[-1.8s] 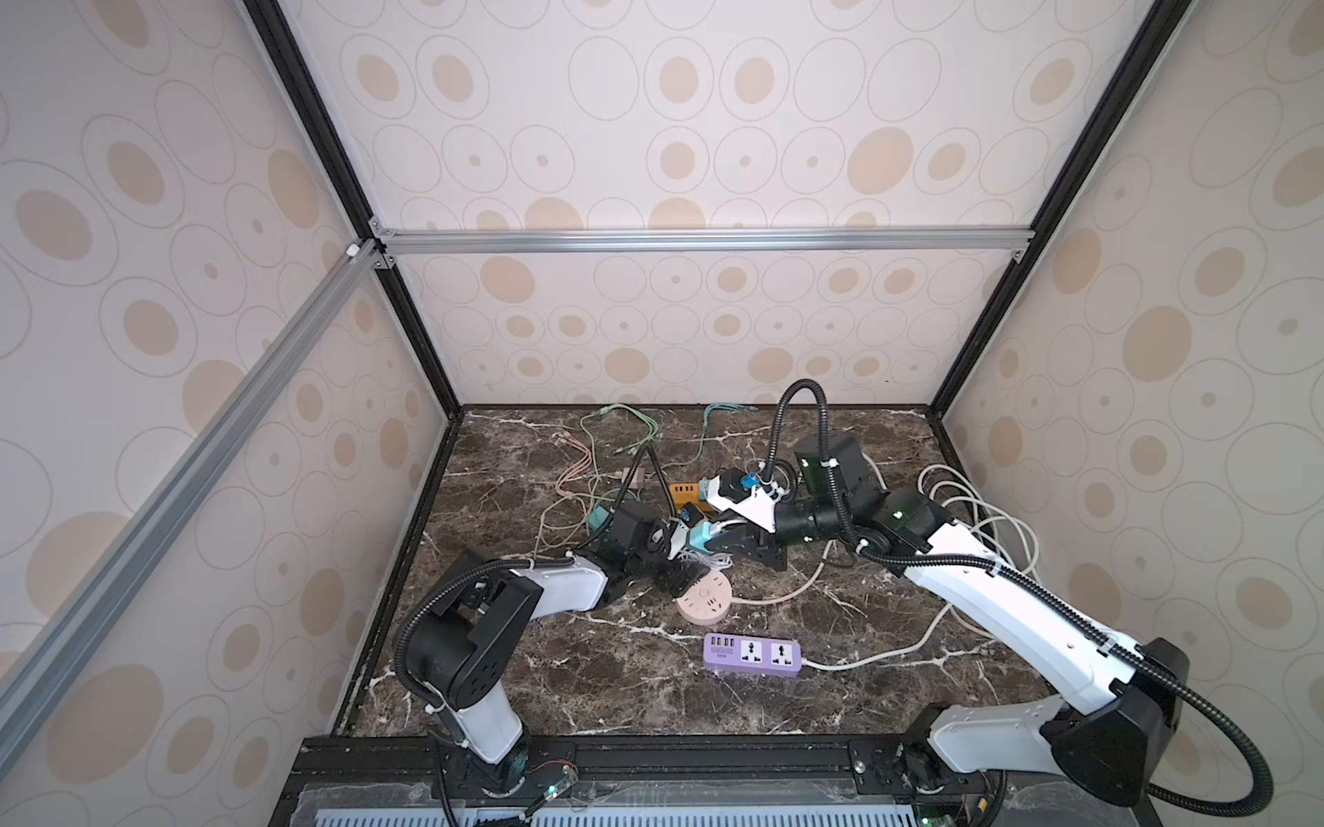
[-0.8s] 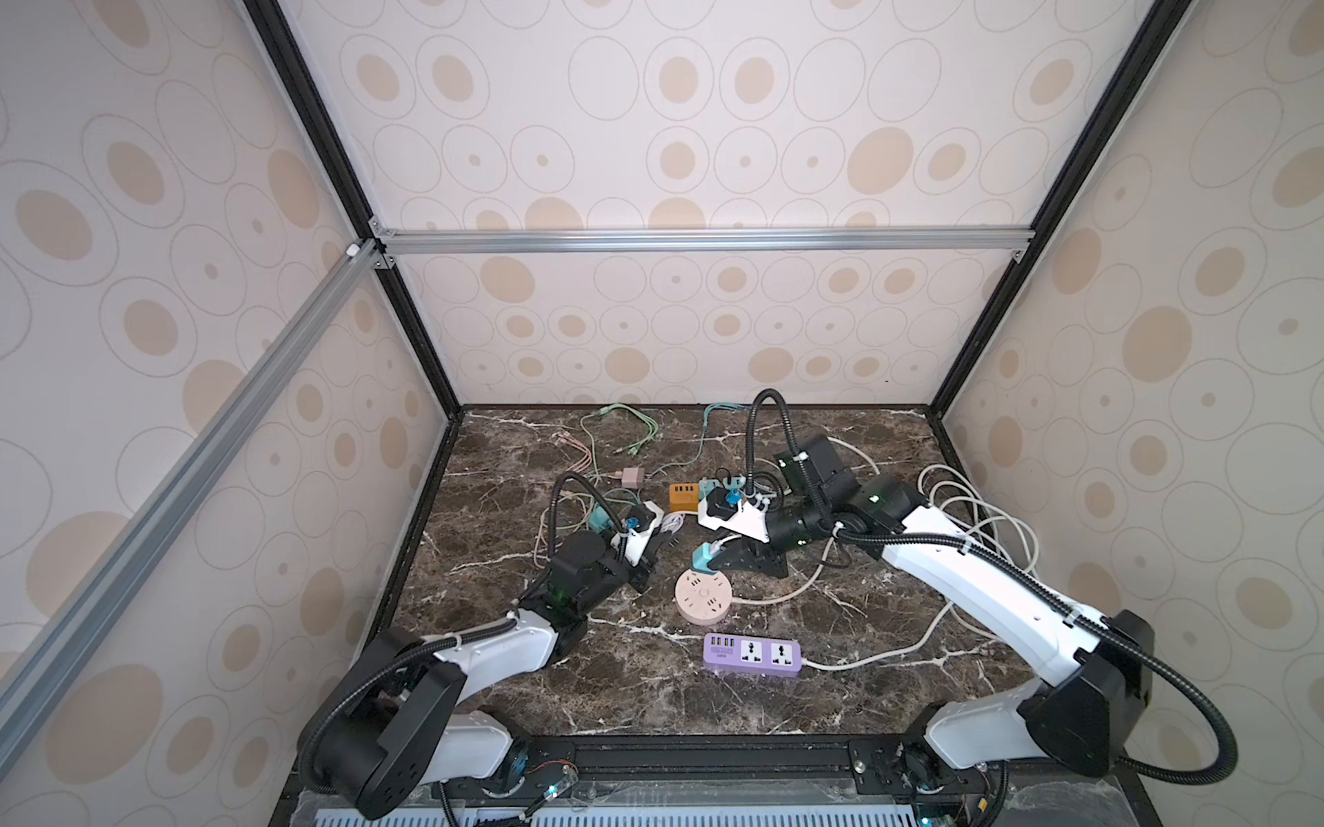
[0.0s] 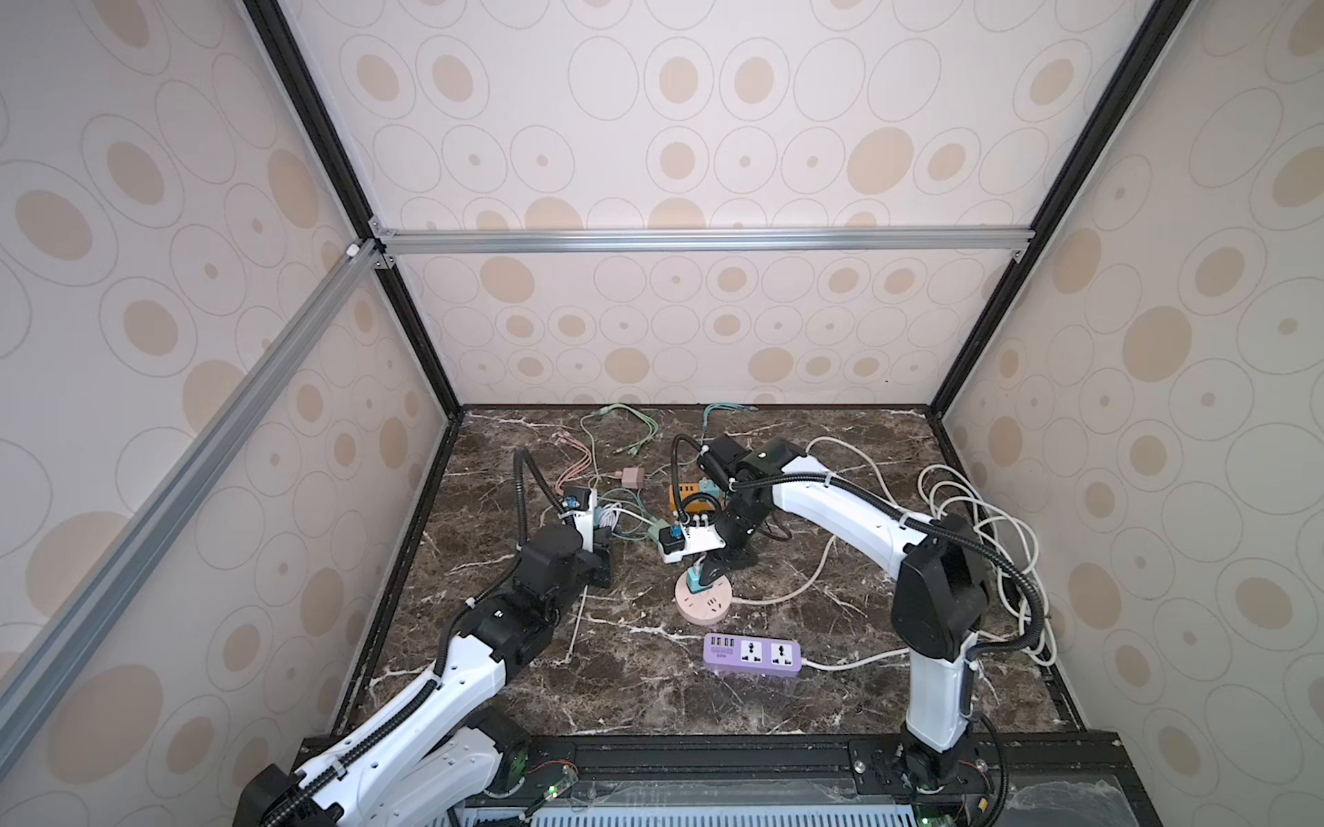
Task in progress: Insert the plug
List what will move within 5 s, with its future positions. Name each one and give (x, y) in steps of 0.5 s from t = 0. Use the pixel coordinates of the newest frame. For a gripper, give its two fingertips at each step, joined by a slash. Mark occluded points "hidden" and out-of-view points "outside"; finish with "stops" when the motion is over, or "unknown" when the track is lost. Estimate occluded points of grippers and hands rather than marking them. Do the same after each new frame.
robot's left gripper: (602, 529)/(608, 530) (605, 549)/(610, 549) (602, 552)/(607, 552) (603, 553)/(608, 553) (601, 552)/(606, 552) (603, 562)/(608, 562) (605, 547)/(610, 550) (569, 582)/(572, 586) (539, 545)/(579, 587) (529, 485)/(590, 503) (515, 479)/(580, 485)
robot's right gripper: (699, 580)/(694, 568) (699, 580)/(692, 570) (695, 572)/(688, 562) (697, 579)/(690, 569) (700, 583)/(693, 572) (705, 603)/(691, 556) (705, 528)/(729, 482) (718, 487)/(759, 457) (669, 499)/(700, 476) (641, 535)/(666, 518) (636, 528)/(664, 510)

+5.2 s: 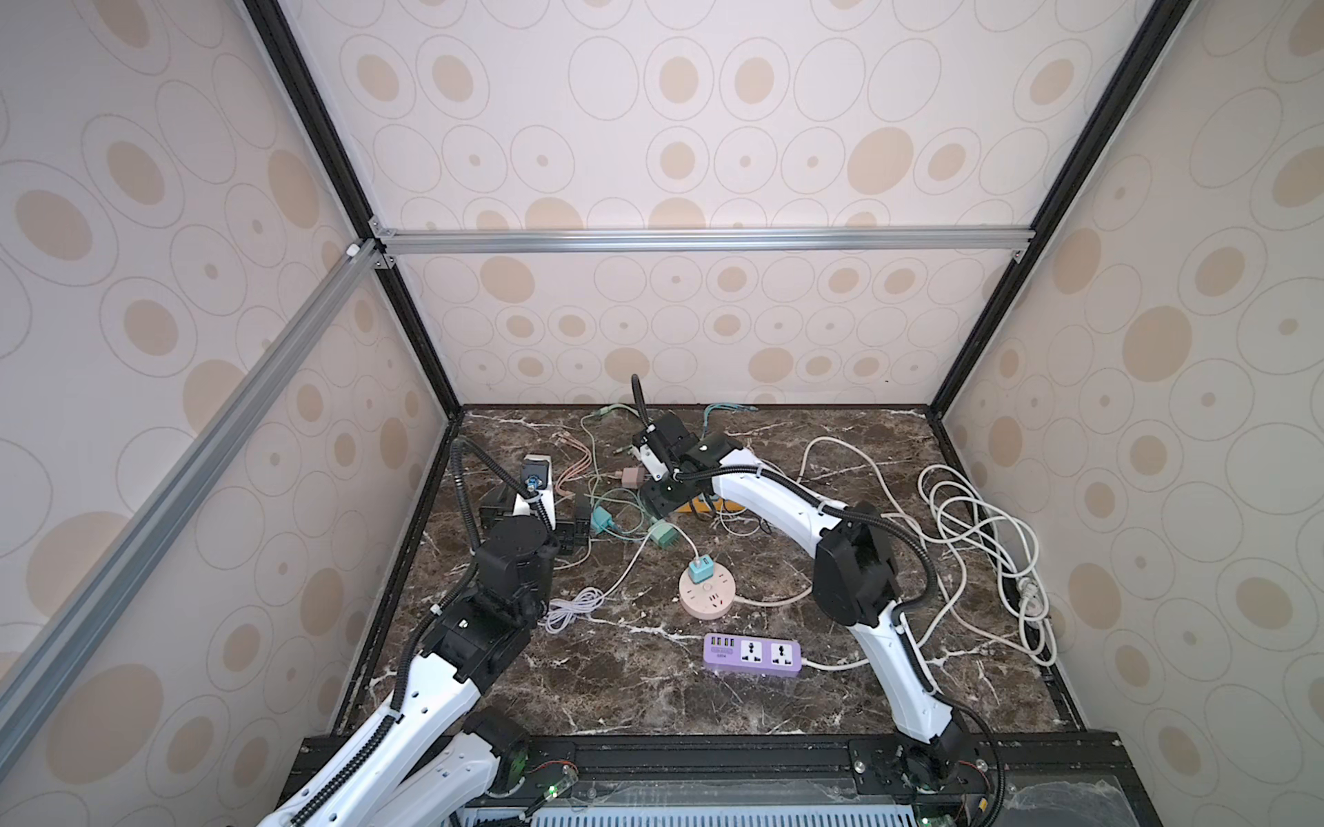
light green charger: (660, 531) hidden hidden (662, 496) (652, 510) (636, 516) (628, 523) (620, 505) (608, 425) (607, 381) (573, 376)
robot's left gripper: (511, 483)/(576, 486) (513, 484)/(578, 487) (519, 488)/(581, 490) (561, 503)/(610, 501) (611, 517)/(642, 520) (624, 516)/(645, 519) (634, 515)/(645, 518) (628, 514)/(636, 515) (599, 424)/(609, 427) (600, 378)/(610, 381) (572, 372)/(585, 375)
robot's right gripper: (646, 502)/(666, 490) (644, 538)/(667, 521) (653, 542)/(666, 531) (663, 516)/(674, 499) (659, 521)/(666, 500) (642, 524)/(648, 501) (638, 528)/(643, 505) (633, 541)/(649, 488) (607, 519)/(638, 484) (592, 531)/(614, 495) (591, 499)/(592, 499)

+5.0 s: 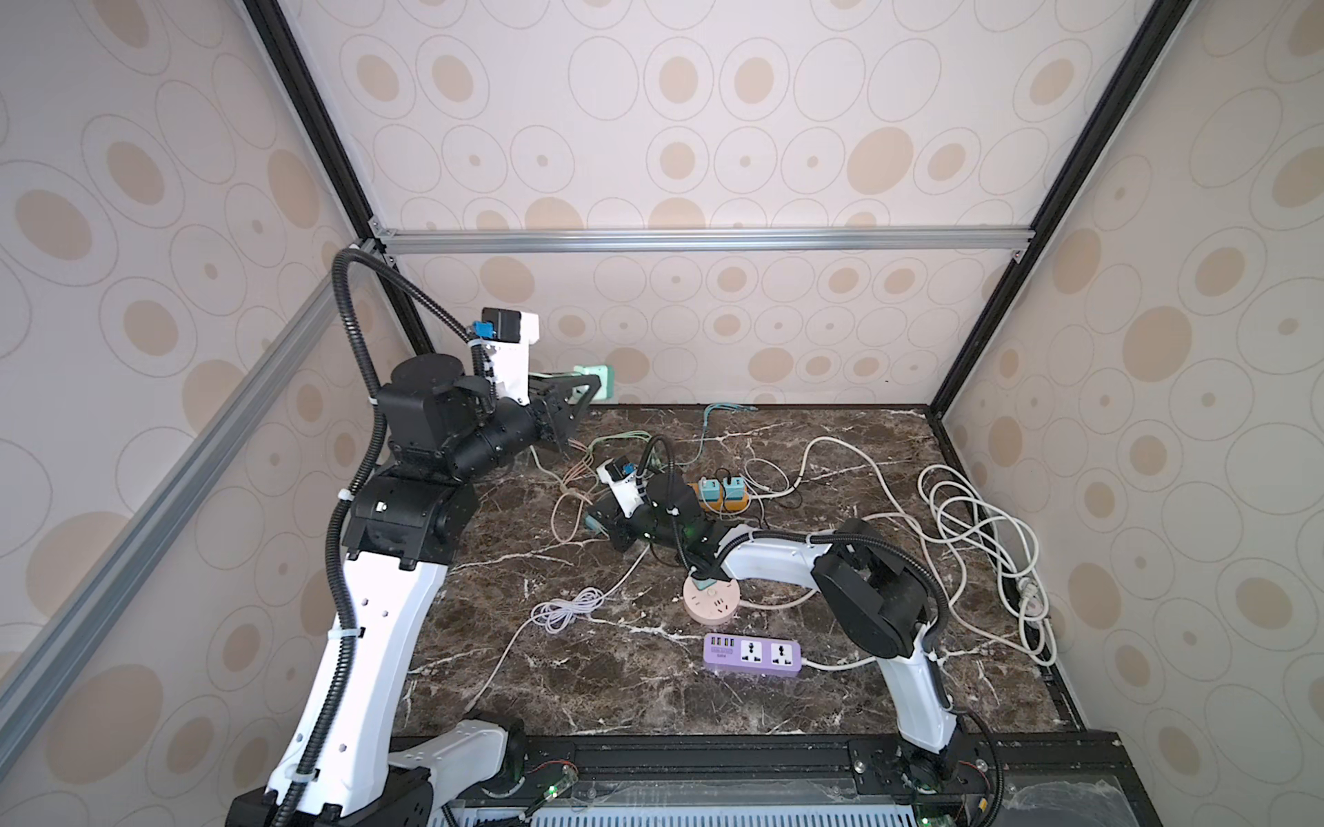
light green charger: (592, 382) (379, 309) (451, 309) (439, 296) (427, 282) (409, 297) (492, 320) (585, 366) (656, 418) (737, 489) hidden
pink charger: hidden (619, 478) (596, 486) hidden hidden hidden (581, 488) (581, 488) (581, 488) hidden (581, 488)
robot's left gripper: (582, 378)/(594, 381) (281, 320)/(310, 318) (477, 324)/(495, 325) (444, 292)/(465, 292) (418, 278)/(441, 280) (400, 302)/(423, 303) (482, 321)/(501, 324) (573, 361)/(586, 369) (649, 412)/(657, 420) (764, 469)/(772, 479) (758, 571)/(764, 584)
robot's right gripper: (589, 504)/(590, 503) (637, 429)/(638, 429) (615, 488)/(639, 470) (574, 519)/(600, 477) (524, 509)/(549, 466) (522, 471)/(523, 470) (535, 365)/(536, 364) (623, 388)/(624, 387) (788, 381)/(789, 380) (881, 401)/(882, 401) (989, 426)/(990, 427)

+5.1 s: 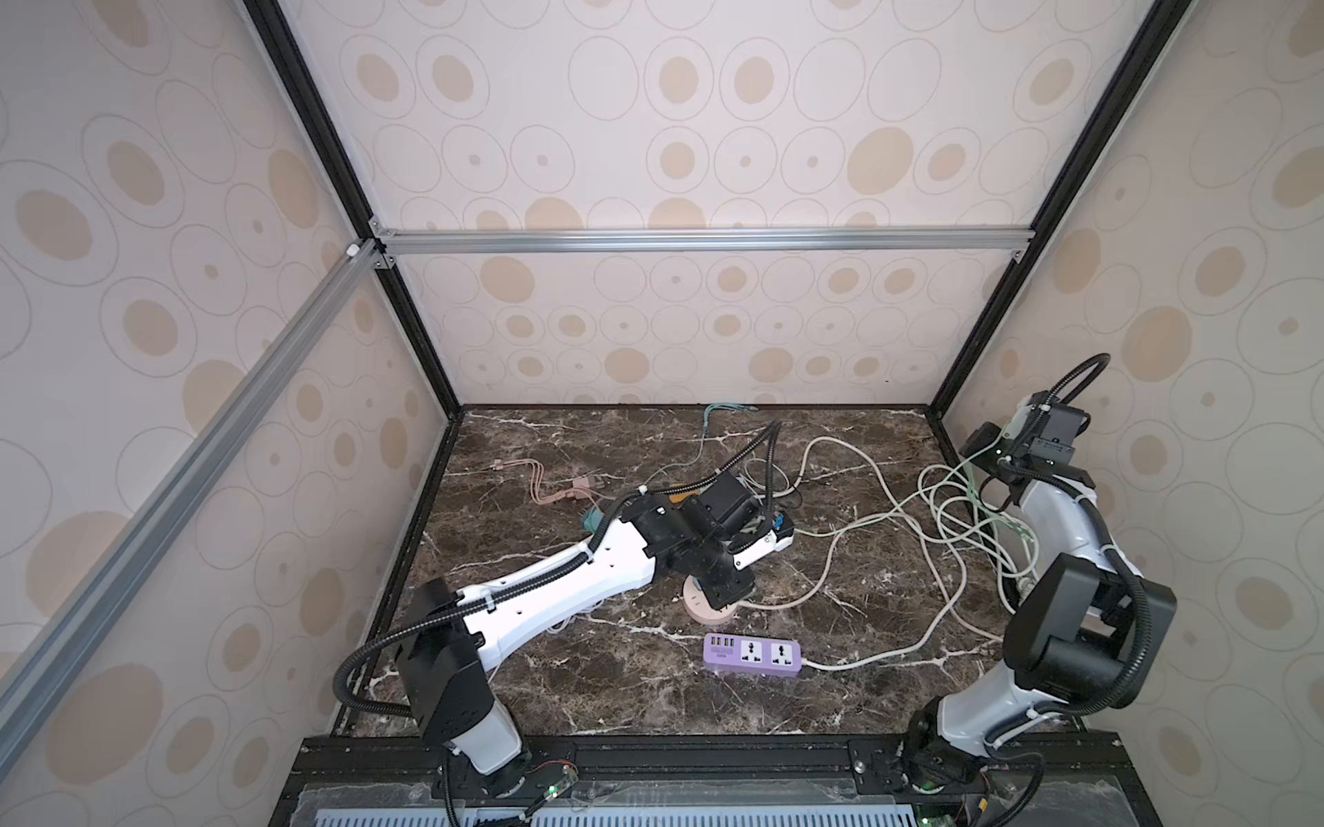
robot's left gripper: (741, 578)/(747, 590) (712, 576)/(720, 587) (718, 591)/(725, 601) (722, 589)/(729, 600) (718, 588)/(725, 598) (719, 590)/(725, 601) (726, 589)/(732, 599) (712, 566)/(735, 607) (689, 550)/(728, 589) (675, 548)/(720, 575) (662, 577)/(709, 593)
robot's right gripper: (984, 434)/(986, 434) (972, 440)/(973, 441) (960, 442)/(961, 443) (955, 444)/(956, 445) (943, 446)/(944, 447) (927, 451)/(928, 452) (916, 460)/(917, 460) (920, 503)/(976, 511) (932, 564)/(985, 546) (941, 582)/(994, 556) (856, 516)/(908, 515)

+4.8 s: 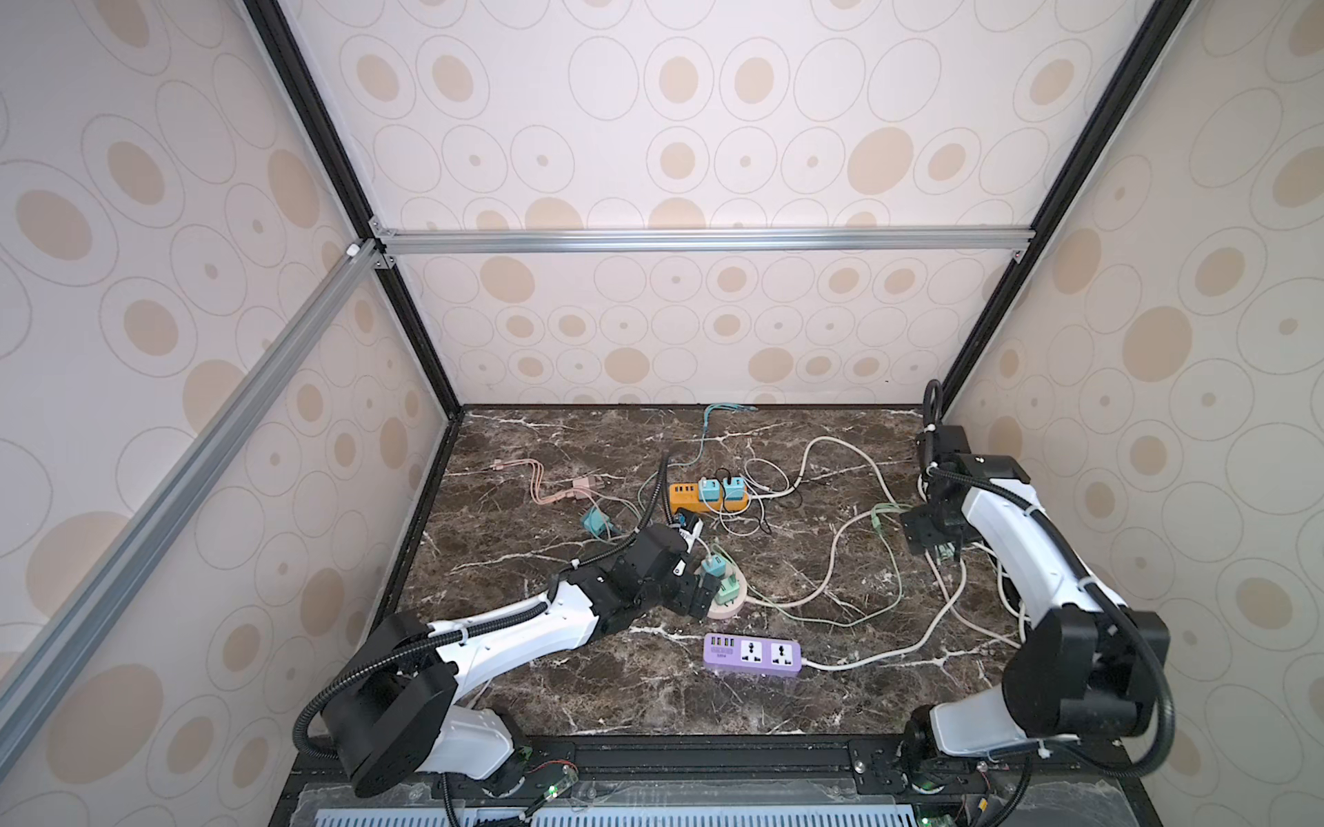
teal charger with white cable: (714, 566) (714, 566) (714, 566) (720, 552) (719, 552) (718, 552) (715, 547) (703, 526) stops
light green charger: (726, 589) (726, 589) (726, 589) (728, 575) (727, 575) (727, 575) (722, 569) (707, 547) stops
round pink power socket: (720, 591) (720, 591) (720, 591) (724, 577) (723, 576) (723, 575) (719, 569) (707, 547) stops
robot's left gripper: (671, 563)/(717, 584) (663, 592)/(710, 604) (655, 588)/(702, 594) (657, 541)/(703, 547) (653, 535)/(699, 545) (644, 572)/(690, 576) (591, 602)/(640, 596) (531, 590)/(579, 571) (514, 549)/(564, 531) (500, 542)/(552, 521) (496, 543)/(547, 519)
robot's right gripper: (930, 541)/(991, 529) (762, 542)/(793, 531) (715, 548)/(734, 538) (737, 517)/(750, 516) (736, 515)/(759, 513) (762, 604)/(766, 603) (731, 602)/(732, 602) (712, 572)/(712, 572) (701, 607)/(730, 571) (745, 658)/(758, 605) (763, 684)/(764, 640)

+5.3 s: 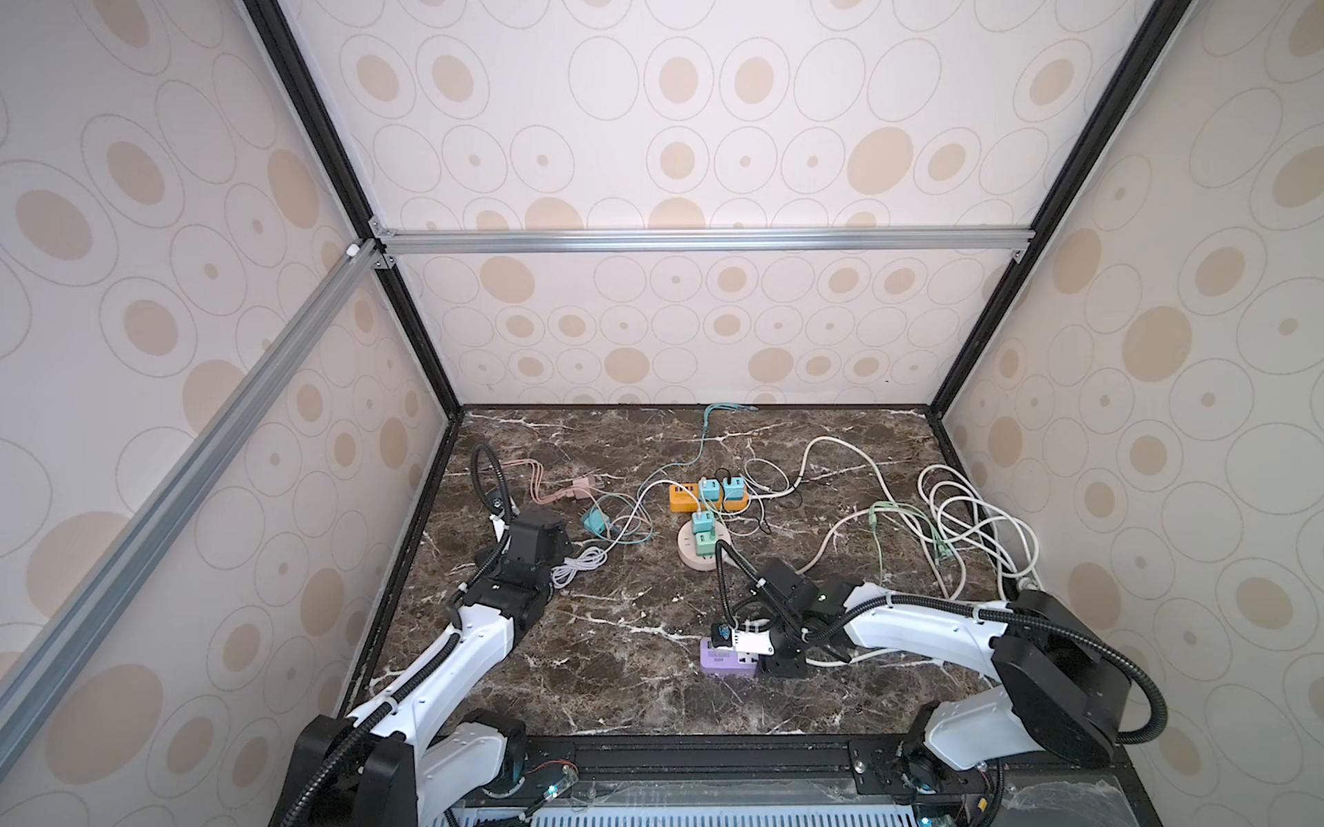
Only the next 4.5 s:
purple power strip: (749, 655) (724, 639) (709, 623) stops
robot's left gripper: (496, 547)/(547, 523) (497, 550)/(548, 526) (512, 543)/(563, 522) (529, 522)/(578, 504) (546, 482)/(592, 474) (564, 470)/(599, 468) (572, 483)/(597, 482) (575, 484)/(595, 483) (566, 481)/(588, 480) (572, 458)/(595, 460)
robot's right gripper: (755, 672)/(754, 644) (734, 655)/(731, 628) (713, 634)/(711, 608) (710, 624)/(719, 569) (771, 545)/(824, 528) (779, 547)/(832, 537) (773, 555)/(825, 544) (768, 557)/(820, 546) (762, 557)/(813, 546) (728, 537)/(774, 530)

